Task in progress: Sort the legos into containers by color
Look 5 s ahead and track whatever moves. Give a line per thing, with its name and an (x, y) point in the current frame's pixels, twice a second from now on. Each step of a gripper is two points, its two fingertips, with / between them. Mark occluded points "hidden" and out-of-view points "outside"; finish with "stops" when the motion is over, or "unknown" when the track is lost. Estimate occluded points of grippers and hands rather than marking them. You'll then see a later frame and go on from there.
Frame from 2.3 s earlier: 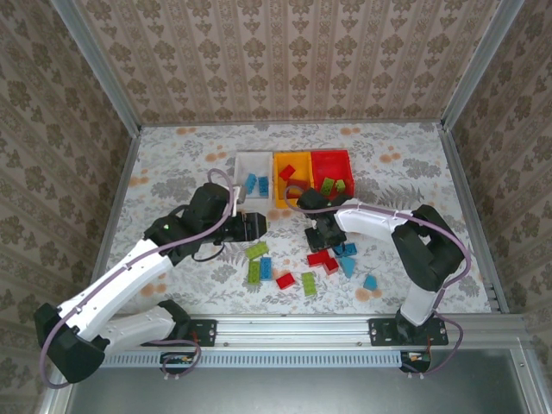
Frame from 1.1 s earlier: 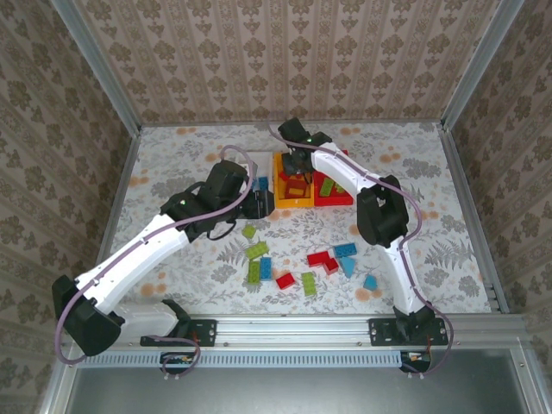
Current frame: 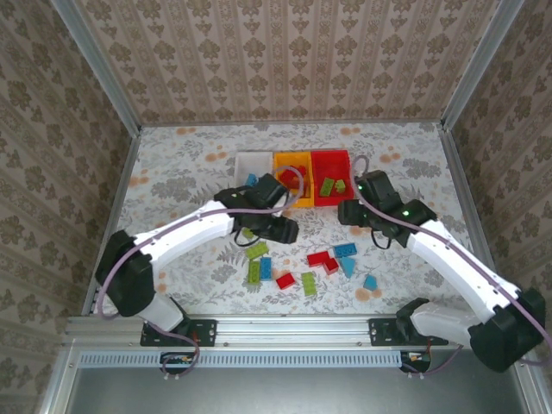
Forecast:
long blue brick: (266, 268) (266, 268) (266, 268) (266, 268) (266, 268) (268, 269) (270, 271) (271, 271) (269, 263) (263, 217) (256, 197)
robot's left gripper: (276, 232)/(292, 236) (272, 241)/(289, 245) (256, 255)/(274, 256) (258, 258)/(275, 259) (258, 258)/(274, 260) (266, 258)/(280, 260) (267, 259)/(284, 263) (268, 263)/(282, 269) (269, 264)/(277, 268) (255, 199)/(265, 200) (246, 180)/(254, 181)
robot's right gripper: (344, 210)/(364, 210) (346, 230)/(366, 229) (327, 239)/(346, 235) (328, 243)/(347, 238) (327, 243)/(347, 238) (327, 243)/(346, 239) (328, 246)/(347, 242) (323, 250)/(340, 248) (322, 249)/(339, 248) (315, 224)/(331, 221) (311, 196)/(329, 193)

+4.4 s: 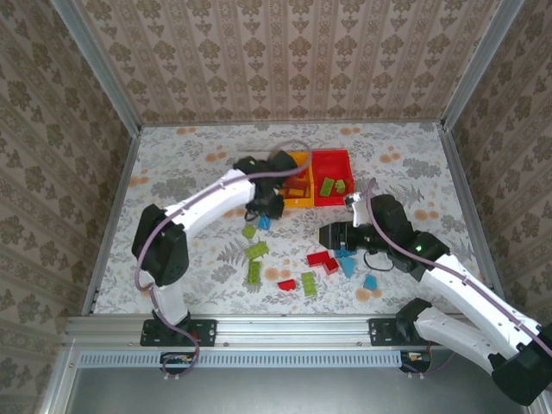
long blue brick: (264, 221) (257, 201) (254, 188) (254, 189) (254, 189) (254, 189) (254, 189) (254, 189) hidden hidden hidden
long red brick: (318, 258) (318, 258) (318, 258) (318, 258) hidden hidden hidden hidden hidden (292, 173) (290, 172)
robot's left gripper: (263, 213)/(272, 215) (246, 178)/(254, 179) (245, 181)/(259, 183) (240, 170)/(257, 170) (237, 231)/(253, 229) (235, 232)/(250, 229) (239, 231)/(254, 228) (252, 204)/(267, 203) (260, 191)/(277, 191) (258, 192)/(275, 193) (234, 217)/(252, 217)
robot's right gripper: (318, 233)/(334, 231) (311, 196)/(329, 193) (314, 202)/(333, 199) (312, 236)/(330, 221) (315, 267)/(324, 243) (313, 265)/(321, 244) (315, 248)/(320, 242) (296, 176)/(303, 173) (285, 157)/(292, 156) (281, 163)/(297, 161) (286, 180)/(305, 172)

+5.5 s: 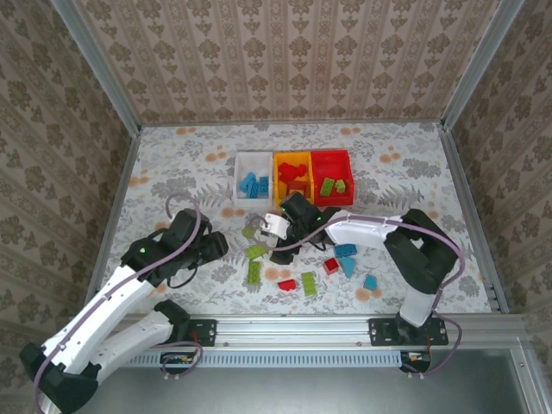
long green brick: (256, 250) (256, 249) (265, 242) (282, 221) (324, 163) (327, 169) (324, 172) (320, 172) stops
long blue brick: (345, 250) (345, 250) (345, 250) (345, 250) (345, 250) (345, 250) (345, 250) (345, 250) (345, 250) (343, 250) (337, 241)
robot's left gripper: (204, 250)/(221, 244) (199, 254)/(215, 246) (197, 255)/(214, 248) (224, 230)/(241, 225) (280, 195)/(297, 196) (290, 189)/(307, 192) (301, 205)/(318, 212) (337, 231)/(350, 247) (343, 238)/(355, 256) (340, 241)/(351, 255) (336, 235)/(342, 242)
robot's right gripper: (272, 255)/(278, 232) (260, 259)/(263, 234) (257, 253)/(258, 244) (287, 220)/(291, 212) (324, 163)/(331, 163) (325, 167)/(332, 170) (320, 166)/(337, 173) (368, 182)/(392, 190) (406, 219)/(435, 237) (405, 222)/(433, 239) (395, 219)/(420, 232)

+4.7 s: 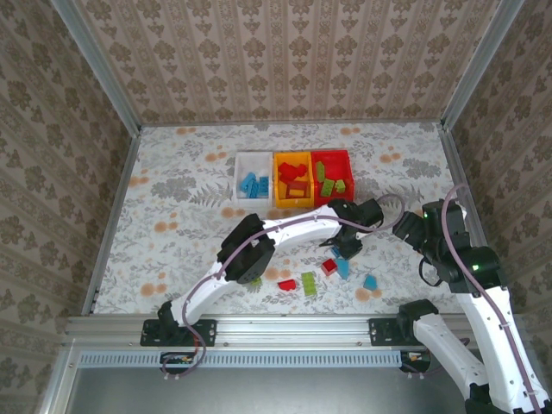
long blue brick: (342, 249) (308, 217) (259, 179) (257, 175) (261, 175) hidden (261, 173) stops
square red brick: (329, 267) (329, 267) (329, 267) (329, 267) (329, 267) (329, 267) (329, 267) (323, 252) (308, 214) (295, 185) (294, 189)
robot's left gripper: (340, 243)/(347, 252) (317, 209)/(324, 214) (250, 169)/(259, 169) (249, 169)/(261, 168) (245, 166)/(261, 164) (253, 207)/(271, 206) (248, 223)/(266, 222) (249, 224)/(267, 223) (248, 213)/(266, 212) (249, 206)/(268, 205) (244, 220)/(264, 220)
robot's right gripper: (403, 222)/(431, 239) (364, 212)/(387, 218) (292, 218)/(312, 212) (283, 207)/(304, 200) (299, 219)/(321, 209) (312, 255)/(334, 244) (315, 268)/(333, 257) (324, 270)/(334, 264) (308, 217)/(317, 215) (291, 182)/(299, 180) (284, 180)/(301, 177)

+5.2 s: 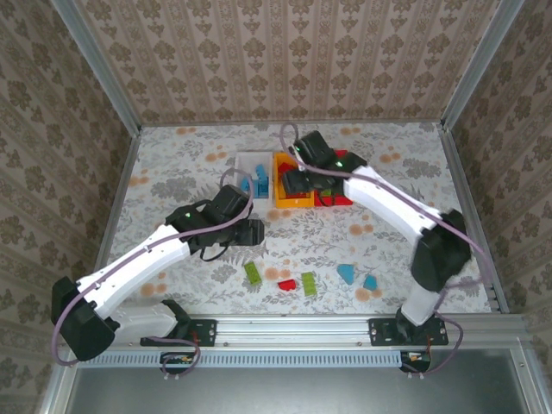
long green brick: (309, 283) (309, 283) (309, 283) hidden hidden hidden (329, 173) (330, 174) stops
robot's left gripper: (238, 232)/(258, 233) (231, 245)/(251, 242) (242, 249)/(262, 249) (239, 249)/(258, 251) (238, 249)/(258, 251) (265, 213)/(284, 216) (285, 192)/(303, 195) (287, 194)/(305, 197) (312, 226)/(329, 237) (338, 256)/(359, 271) (332, 262)/(357, 272)
robot's right gripper: (288, 183)/(306, 178) (294, 251)/(308, 239) (307, 293)/(323, 282) (303, 291)/(322, 284) (307, 285)/(316, 282) (325, 200)/(334, 200) (326, 169)/(334, 169) (324, 168)/(340, 168) (341, 179)/(360, 180) (377, 203)/(406, 210) (390, 207)/(421, 214)

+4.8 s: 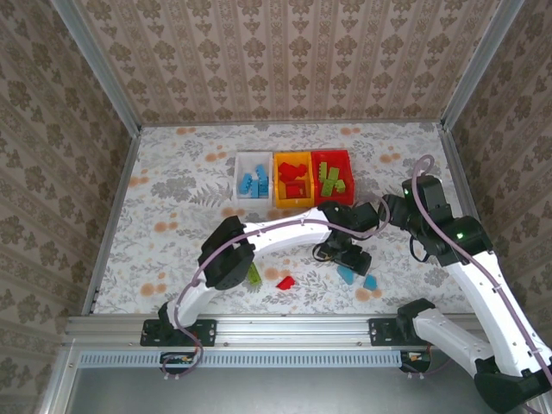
blue sloped brick: (346, 273) (346, 273) (345, 274) (332, 266) (291, 222) (250, 179) (249, 176) (249, 183) stops
robot's left gripper: (333, 260)/(358, 272) (337, 264)/(359, 271) (336, 271)/(351, 276) (332, 265)/(344, 270) (293, 213)/(306, 216) (243, 172)/(254, 172) (240, 169)/(255, 170) (234, 167)/(252, 166) (186, 216)/(208, 212) (176, 230)/(197, 225) (177, 234)/(199, 230)
robot's right gripper: (387, 204)/(418, 212) (394, 209)/(426, 216) (386, 210)/(416, 216) (382, 209)/(412, 214) (352, 192)/(378, 194) (308, 191)/(329, 189) (299, 190)/(320, 188) (270, 236)/(289, 223) (242, 231)/(265, 228) (237, 233)/(258, 234) (244, 230)/(253, 231)

